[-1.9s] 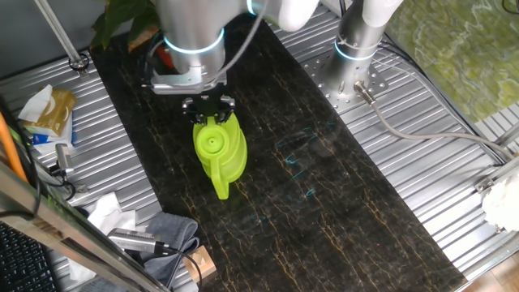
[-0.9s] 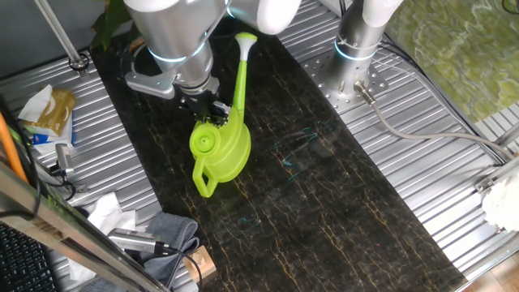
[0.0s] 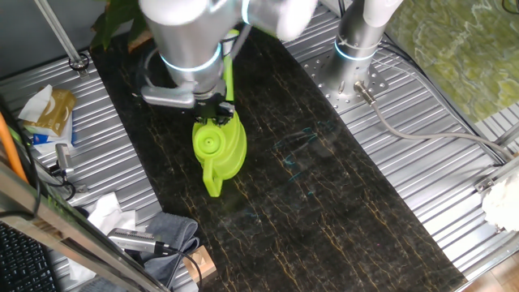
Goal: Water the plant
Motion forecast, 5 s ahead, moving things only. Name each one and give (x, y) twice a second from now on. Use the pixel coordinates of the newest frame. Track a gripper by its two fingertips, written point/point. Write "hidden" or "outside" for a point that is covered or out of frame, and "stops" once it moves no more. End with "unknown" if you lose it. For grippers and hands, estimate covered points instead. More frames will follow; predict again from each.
green watering can: (220, 136) (217, 136) (217, 135) (216, 136) (215, 136) (213, 136) (213, 136) (212, 135) (211, 131) (210, 127) (207, 121)
gripper: (216, 125)/(209, 125) (215, 124)/(209, 125) (215, 124)/(209, 125) (215, 124)/(209, 125) (215, 124)/(209, 125) (215, 124)/(209, 126) (215, 124)/(209, 126) (214, 123)/(208, 125) (215, 119)/(209, 121) (215, 114)/(209, 115) (208, 107)/(202, 108)

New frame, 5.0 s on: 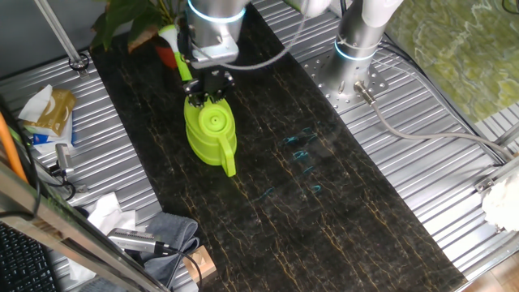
green watering can: (207, 121) (208, 114) (208, 114) (207, 110) (206, 107) (206, 107) (205, 106) (205, 106) (204, 106) (204, 103) (204, 100)
gripper: (208, 107)/(202, 108) (210, 100)/(204, 102) (209, 99)/(204, 100) (209, 93)/(203, 95) (207, 89)/(201, 90) (206, 88)/(200, 89) (207, 88)/(201, 89) (207, 88)/(201, 89) (205, 87)/(199, 88) (205, 81)/(199, 82) (204, 79)/(198, 80)

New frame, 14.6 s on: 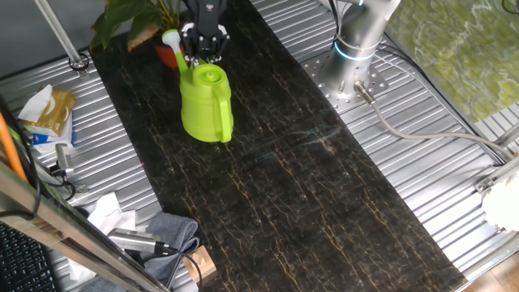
green watering can: (204, 96) (205, 94) (205, 93) (205, 92) (205, 90) (205, 89) (205, 88) stops
gripper: (205, 74)/(199, 74) (205, 73)/(199, 73) (205, 71)/(198, 71) (205, 69)/(198, 69) (204, 67)/(198, 67) (203, 66)/(197, 66) stops

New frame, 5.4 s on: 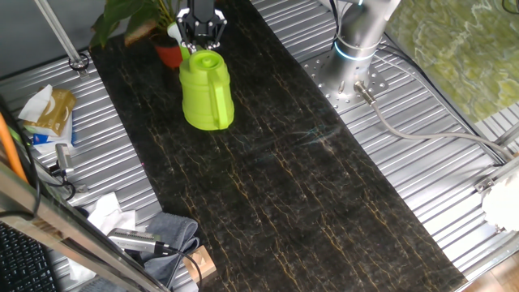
gripper: (203, 62)/(197, 62) (204, 63)/(197, 63) (205, 64)/(198, 65) (204, 65)/(198, 65) (204, 65)/(198, 65) (205, 66)/(198, 66) (206, 68)/(200, 68) stops

